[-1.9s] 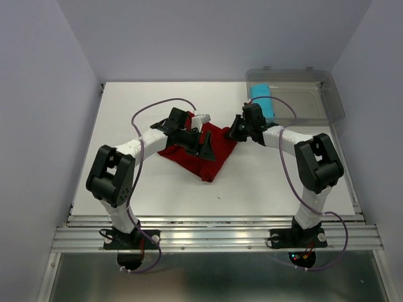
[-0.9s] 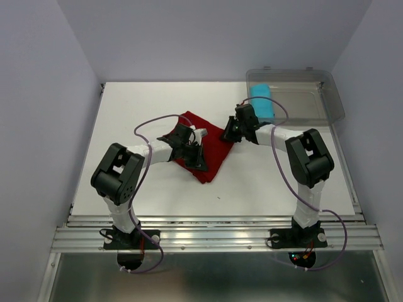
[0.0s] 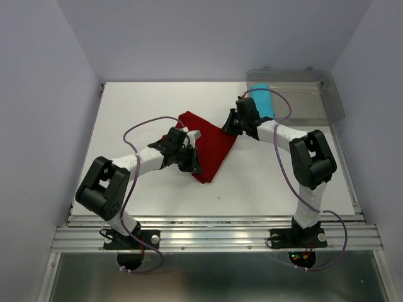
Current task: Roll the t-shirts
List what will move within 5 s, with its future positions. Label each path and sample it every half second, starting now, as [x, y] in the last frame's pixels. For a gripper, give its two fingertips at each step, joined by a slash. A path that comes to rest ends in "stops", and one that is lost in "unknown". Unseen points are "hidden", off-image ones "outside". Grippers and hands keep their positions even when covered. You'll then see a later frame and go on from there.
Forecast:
red t-shirt: [198, 146] [198, 146] [198, 146] [198, 146] [198, 146] [198, 146] [199, 148] [200, 151] [201, 152] [203, 155] [205, 155]
robot's left gripper: [202, 172]/[202, 172] [202, 173]/[202, 173] [207, 147]/[207, 147] [205, 165]/[219, 170] [208, 172]/[219, 176] [213, 172]/[213, 172] [215, 172]/[215, 172] [215, 176]/[215, 176] [208, 174]/[216, 177] [206, 170]/[222, 177] [213, 172]/[228, 181]
robot's right gripper: [222, 130]/[223, 130] [228, 139]/[228, 139] [230, 123]/[243, 128] [245, 150]/[263, 156] [248, 161]/[266, 168] [239, 163]/[255, 170] [225, 156]/[236, 165] [220, 147]/[226, 156] [223, 152]/[223, 152] [225, 152]/[226, 153] [228, 154]/[229, 154]

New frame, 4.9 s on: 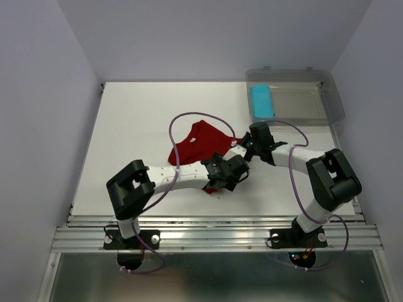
red t-shirt: [205, 155] [205, 155] [207, 156] [212, 161] [216, 167] [218, 170] [219, 171] [218, 171] [216, 170] stops
robot's left gripper: [213, 172]/[228, 180] [212, 173]/[224, 180] [217, 177]/[218, 178] [221, 177]/[222, 177] [226, 183]/[228, 184] [229, 184]/[230, 184] [229, 186]/[231, 186] [221, 187]/[230, 188] [212, 178]/[222, 180] [209, 178]/[209, 178] [209, 182]/[209, 182]
robot's right gripper: [228, 153]/[228, 154] [228, 153]/[229, 154] [228, 153]/[229, 154] [227, 144]/[237, 154] [234, 141]/[245, 150] [242, 148]/[242, 148] [238, 157]/[238, 157] [233, 158]/[233, 158] [229, 160]/[229, 160] [225, 159]/[225, 159] [214, 172]/[214, 172]

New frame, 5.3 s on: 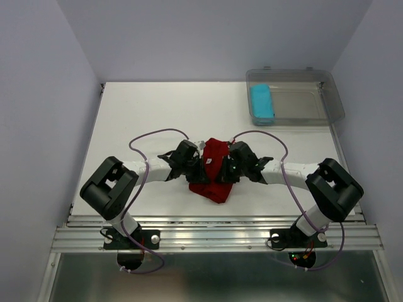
red t-shirt: [214, 170] [213, 168] [214, 168] [214, 169] [216, 167] [217, 167] [217, 168] [217, 170] [224, 175] [228, 176] [229, 176]
robot's left gripper: [209, 182]/[209, 182] [204, 176]/[204, 176] [199, 179]/[204, 178] [201, 165]/[203, 165] [203, 182]/[203, 182] [204, 178]/[204, 178] [202, 171]/[202, 171] [203, 173]/[203, 173] [203, 172]/[203, 172] [197, 167]/[197, 167] [201, 155]/[201, 155]
robot's right gripper: [216, 180]/[216, 180] [216, 176]/[216, 176] [207, 187]/[207, 187] [216, 162]/[216, 162] [228, 153]/[228, 153] [228, 148]/[228, 148] [214, 158]/[214, 158] [213, 169]/[213, 169] [220, 174]/[220, 174] [224, 174]/[225, 174] [251, 156]/[253, 157]

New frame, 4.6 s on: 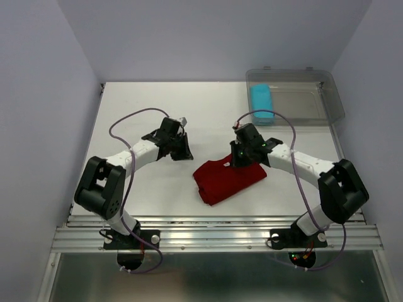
red t-shirt: [229, 176] [229, 176] [227, 174] [216, 167] [216, 167] [216, 167] [219, 168] [222, 169] stops
robot's left gripper: [193, 158]/[193, 158] [212, 168]/[212, 168] [210, 188]/[210, 188] [201, 180]/[201, 180] [206, 168]/[220, 172] [211, 183]/[223, 190] [217, 184]/[219, 186] [220, 180]/[222, 181] [225, 184]/[226, 184] [225, 184]/[227, 184] [213, 179]/[225, 182]
robot's right gripper: [231, 165]/[233, 165] [256, 164]/[257, 164] [252, 166]/[253, 166] [237, 142]/[237, 142] [238, 124]/[254, 126] [252, 154]/[269, 158] [253, 155]/[271, 160] [248, 157]/[265, 162] [235, 156]/[250, 163] [233, 158]/[242, 165] [235, 159]/[236, 160]

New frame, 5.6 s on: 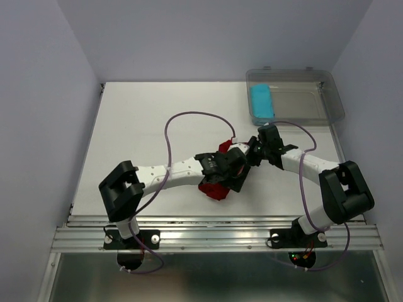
robot's left gripper: [220, 176]/[238, 185] [220, 181]/[227, 185] [220, 180]/[223, 181] [223, 187]/[225, 187] [222, 186]/[224, 186] [222, 187]/[224, 186] [213, 190]/[221, 188] [206, 170]/[212, 170] [215, 189]/[215, 189] [218, 184]/[218, 184] [225, 175]/[225, 175]
robot's right gripper: [235, 159]/[236, 160] [234, 159]/[236, 160] [231, 155]/[240, 162] [237, 140]/[248, 146] [242, 151]/[242, 151] [235, 159]/[235, 159] [225, 161]/[225, 161] [225, 160]/[225, 160] [226, 160]/[226, 160] [231, 158]/[231, 158] [235, 149]/[235, 149]

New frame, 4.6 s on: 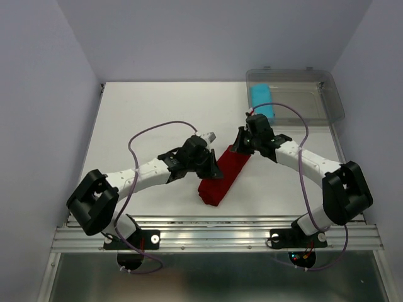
red t-shirt: [224, 175] [224, 175] [220, 171] stops
robot's left gripper: [223, 176]/[223, 176] [224, 178]/[224, 178] [218, 172]/[218, 172] [211, 163]/[211, 163] [196, 163]/[196, 163] [194, 157]/[194, 157] [189, 157]/[189, 157] [191, 160]/[191, 160] [193, 149]/[193, 149] [196, 159]/[196, 159] [194, 143]/[194, 143]
robot's right gripper: [230, 150]/[230, 150] [238, 154]/[238, 154] [243, 162]/[243, 162] [245, 159]/[245, 159] [236, 165]/[236, 165] [241, 160]/[241, 161] [245, 159]/[245, 159] [246, 168]/[247, 168] [246, 157]/[247, 157] [247, 159]/[249, 160] [248, 157]/[253, 157]

